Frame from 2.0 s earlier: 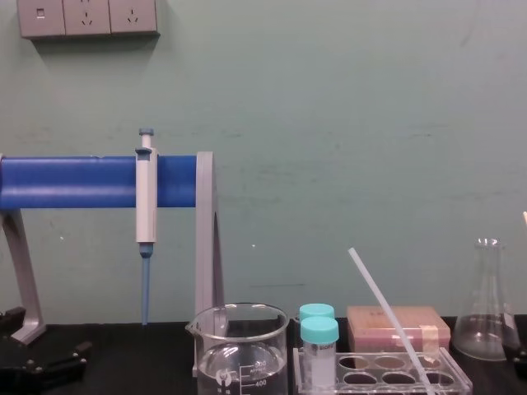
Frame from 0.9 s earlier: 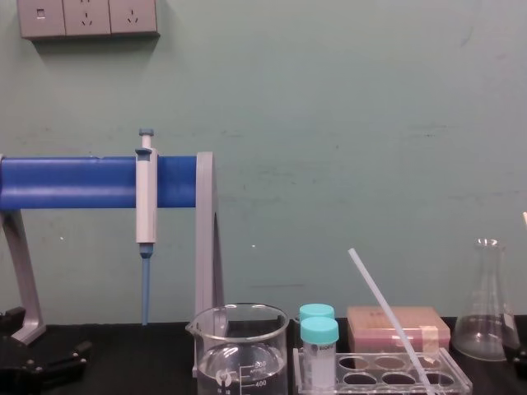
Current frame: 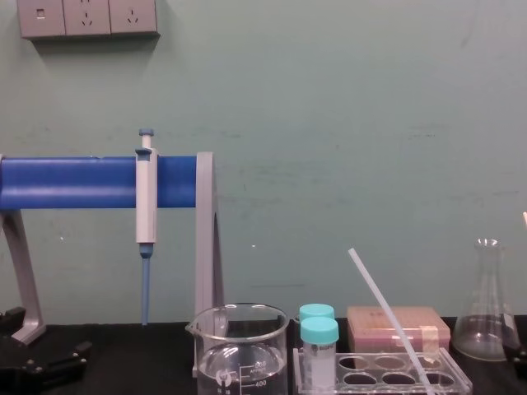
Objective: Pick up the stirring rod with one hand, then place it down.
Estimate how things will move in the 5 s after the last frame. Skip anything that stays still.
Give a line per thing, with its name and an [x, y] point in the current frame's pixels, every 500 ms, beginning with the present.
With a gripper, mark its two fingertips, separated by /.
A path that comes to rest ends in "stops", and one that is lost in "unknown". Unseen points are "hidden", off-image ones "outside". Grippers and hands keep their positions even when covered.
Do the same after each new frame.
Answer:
right black gripper: [506, 352]/[525, 314] [506, 352]/[525, 314] [502, 332]/[525, 293] [475, 299]/[521, 259] [429, 273]/[475, 235] [389, 273]/[427, 238] [371, 285]/[404, 256] [358, 300]/[386, 276] [361, 309]/[390, 286] [360, 308]/[389, 285] [365, 304]/[386, 288]

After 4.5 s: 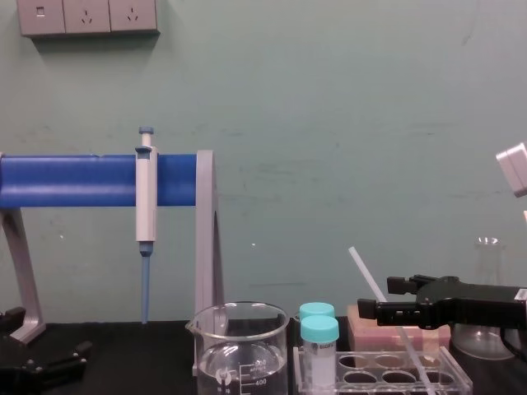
translucent white stirring rod: [398, 332] [400, 331] [402, 330] [405, 329] [411, 311] [418, 269] [426, 227] [449, 237] [467, 268] stops
right black gripper: [360, 308]/[389, 285] [365, 304]/[386, 288] [371, 300]/[383, 291] [374, 298]/[382, 293] [380, 279]/[386, 276] [391, 234]/[397, 231] [401, 189]/[409, 186] [424, 199]/[432, 195] [441, 228]/[450, 224] stops

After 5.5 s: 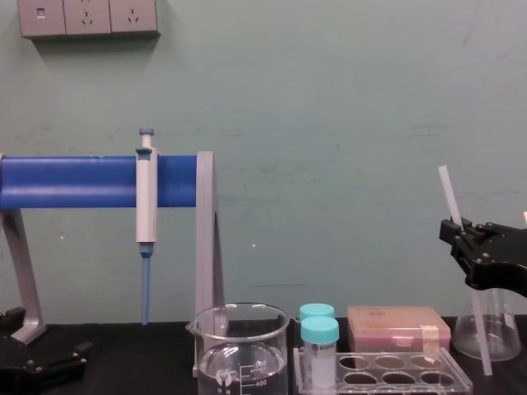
translucent white stirring rod: [469, 271] [469, 271] [469, 271] [469, 271] [462, 268] [445, 262] [428, 256] [412, 260] [406, 277] [406, 291] [407, 304]
right black gripper: [442, 230]/[451, 225] [442, 230]/[451, 225] [442, 230]/[451, 225] [442, 230]/[451, 225] [436, 228]/[444, 224] [419, 223]/[427, 219] [403, 219]/[410, 215] [388, 224]/[394, 220] [381, 241]/[388, 237] [381, 255]/[388, 251] [382, 267]/[389, 263]

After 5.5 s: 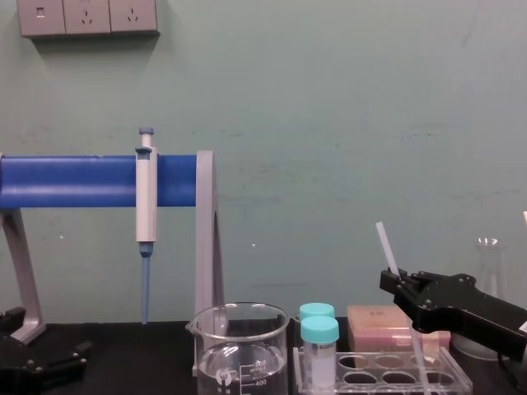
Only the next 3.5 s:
translucent white stirring rod: [408, 316] [405, 321] [403, 326] [401, 332] stops
right black gripper: [383, 280]/[390, 276] [376, 283]/[394, 272] [368, 286]/[399, 268] [361, 289]/[404, 264] [403, 286]/[452, 260] [445, 283]/[499, 255] [471, 287]/[525, 258] [473, 300]/[525, 271]

